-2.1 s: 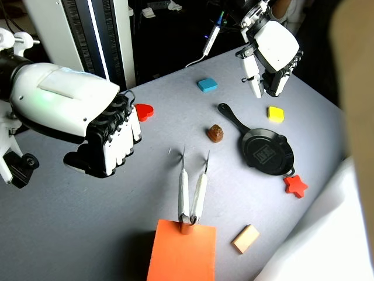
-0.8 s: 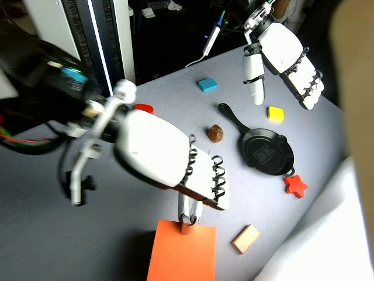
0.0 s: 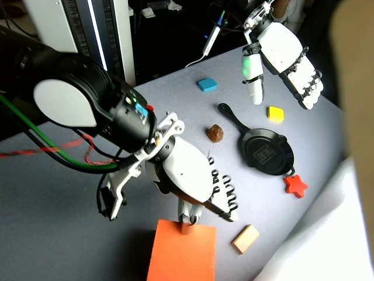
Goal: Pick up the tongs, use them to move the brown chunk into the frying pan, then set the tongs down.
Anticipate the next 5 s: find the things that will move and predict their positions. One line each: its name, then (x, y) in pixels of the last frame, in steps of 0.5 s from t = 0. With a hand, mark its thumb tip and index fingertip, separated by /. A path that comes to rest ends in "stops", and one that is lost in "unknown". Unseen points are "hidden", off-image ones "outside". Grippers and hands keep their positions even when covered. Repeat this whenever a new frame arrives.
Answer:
white-handled metal tongs: (193, 187) (193, 187) (192, 188) (187, 186) (191, 179) (195, 159) (198, 134) (194, 128) (198, 132) (197, 136) (198, 139)
orange box: (182, 252) (182, 252) (182, 252) (174, 253) (168, 254) stops
left robot hand: (177, 184)/(227, 194) (171, 192)/(226, 196) (174, 202)/(229, 203) (173, 200)/(205, 203) (178, 191)/(204, 194) (183, 168)/(207, 177) (185, 137)/(207, 155) (183, 129)/(200, 149) (186, 133)/(203, 152) (185, 136)/(202, 154) (186, 139)/(202, 157)
right robot hand: (258, 104)/(309, 108) (257, 103)/(308, 108) (257, 103)/(307, 108) (253, 104)/(301, 110) (260, 99)/(309, 104) (270, 92)/(318, 91) (278, 84)/(321, 77) stops

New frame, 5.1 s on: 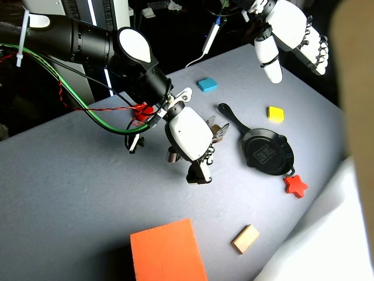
white-handled metal tongs: (198, 140) (193, 143) (188, 143) (191, 136) (199, 132) (237, 149) (237, 153) (237, 153) (237, 153) (237, 153) (202, 138)
brown chunk: (215, 133) (214, 132) (212, 131) (216, 133) (230, 129) (260, 140) (257, 144) (257, 145) (257, 147) stops
left robot hand: (186, 140)/(202, 157) (182, 143)/(197, 159) (179, 142)/(188, 157) (179, 132)/(184, 148) (189, 127)/(195, 146) (231, 143)/(238, 162) (231, 149)/(241, 166) (230, 149)/(241, 167) (229, 149)/(241, 168) (228, 148)/(241, 169) (191, 133)/(202, 158)
right robot hand: (277, 82)/(321, 74) (277, 82)/(321, 74) (276, 83)/(320, 75) (276, 83)/(320, 75) (273, 84)/(318, 77) (271, 85)/(316, 80) (271, 86)/(316, 80) (270, 86)/(316, 80) (270, 86)/(316, 80) (270, 87)/(316, 81) (260, 96)/(309, 98)

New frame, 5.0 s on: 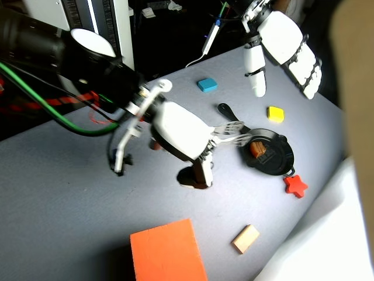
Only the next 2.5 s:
white-handled metal tongs: (202, 138) (178, 150) (183, 163) (186, 172) (183, 166) (179, 160)
left robot hand: (191, 133)/(202, 158) (172, 144)/(184, 167) (174, 154)/(197, 176) (174, 160)/(204, 180) (164, 145)/(193, 167) (154, 130)/(181, 153)
right robot hand: (260, 96)/(309, 98) (236, 108)/(283, 124) (235, 109)/(283, 125) (232, 108)/(281, 124) (226, 102)/(276, 118) (219, 97)/(271, 112)

